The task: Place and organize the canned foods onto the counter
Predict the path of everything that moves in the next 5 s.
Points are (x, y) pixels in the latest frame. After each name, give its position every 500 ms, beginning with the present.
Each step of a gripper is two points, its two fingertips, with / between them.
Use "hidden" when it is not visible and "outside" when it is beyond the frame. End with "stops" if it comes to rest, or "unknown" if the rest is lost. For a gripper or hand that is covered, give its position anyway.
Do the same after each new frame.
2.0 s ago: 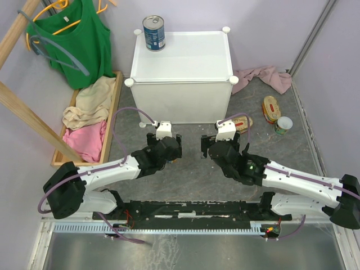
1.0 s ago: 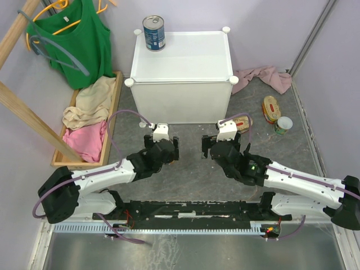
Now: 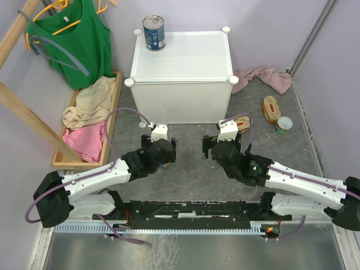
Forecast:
blue soup can with orange picture: (163, 155) (163, 151) hidden hidden hidden (164, 123) (159, 113) (155, 105) (153, 94) (151, 89) (150, 84)
robot's left gripper: (153, 147)/(172, 149) (153, 143)/(172, 146) (153, 137)/(173, 140) (154, 129)/(174, 132) (154, 123)/(175, 126) (153, 115)/(174, 117) (145, 103)/(167, 104) (141, 96)/(164, 97) (138, 84)/(161, 83) (135, 78)/(158, 77) (134, 74)/(157, 73)

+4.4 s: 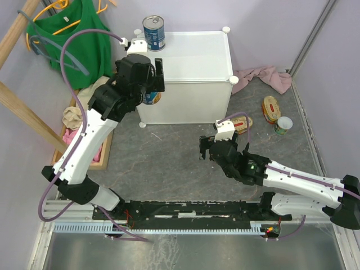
blue soup can with orange picture: (151, 90) (150, 85) (150, 79) (149, 74) (150, 69) (152, 64) (152, 62) stops
robot's left gripper: (135, 79)/(159, 78) (134, 74)/(157, 73) (134, 70)/(157, 68) (133, 65)/(156, 62) (134, 60)/(157, 58) (137, 54)/(159, 51) (136, 52)/(157, 48) (137, 50)/(158, 47) stops

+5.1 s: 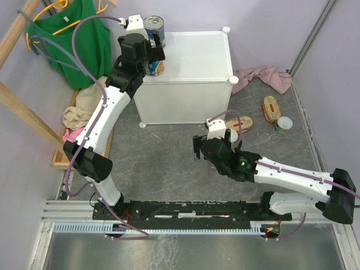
robot's right gripper: (195, 146)/(216, 141) (196, 145)/(216, 140) (197, 144)/(217, 140) (197, 145)/(218, 141) (196, 145)/(217, 141) (194, 146)/(215, 141) (181, 117)/(181, 117) (155, 101)/(155, 101) (147, 83)/(147, 83) (149, 74)/(149, 74) (147, 71)/(147, 71)

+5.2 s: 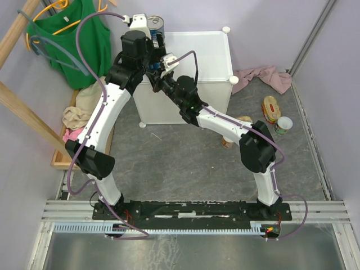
robot's left gripper: (141, 51)/(163, 49) (141, 51)/(162, 48) (141, 51)/(163, 48) (141, 50)/(162, 46) (142, 49)/(164, 47) (140, 51)/(161, 48) (142, 56)/(164, 55) (138, 56)/(160, 54) (131, 53)/(153, 49) (129, 44)/(151, 36) (132, 46)/(155, 42)
robot's right gripper: (147, 70)/(147, 70) (147, 69)/(147, 69) (147, 68)/(147, 68) (150, 68)/(150, 68) (151, 66)/(151, 66) (154, 63)/(154, 63) (167, 53)/(167, 53) (168, 56)/(168, 56) (170, 60)/(178, 58) (178, 80)/(191, 76) (185, 96)/(198, 92)

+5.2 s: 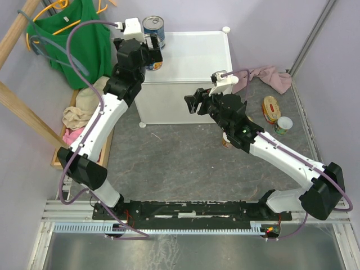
robot's left gripper: (134, 49)/(156, 46) (138, 52)/(160, 52) (139, 49)/(161, 49) (143, 51)/(165, 51) (144, 54)/(164, 53) (143, 52)/(163, 51) (143, 54)/(163, 53) (143, 57)/(163, 56) (142, 58)/(163, 56) (137, 56)/(159, 54) (132, 64)/(156, 61)
robot's right gripper: (185, 97)/(199, 93) (185, 97)/(198, 94) (184, 97)/(197, 94) (183, 97)/(196, 94) (182, 98)/(195, 94) (179, 100)/(192, 96) (177, 103)/(189, 98) (175, 104)/(188, 99) (175, 104)/(188, 99) (176, 107)/(189, 102) (189, 112)/(203, 107)

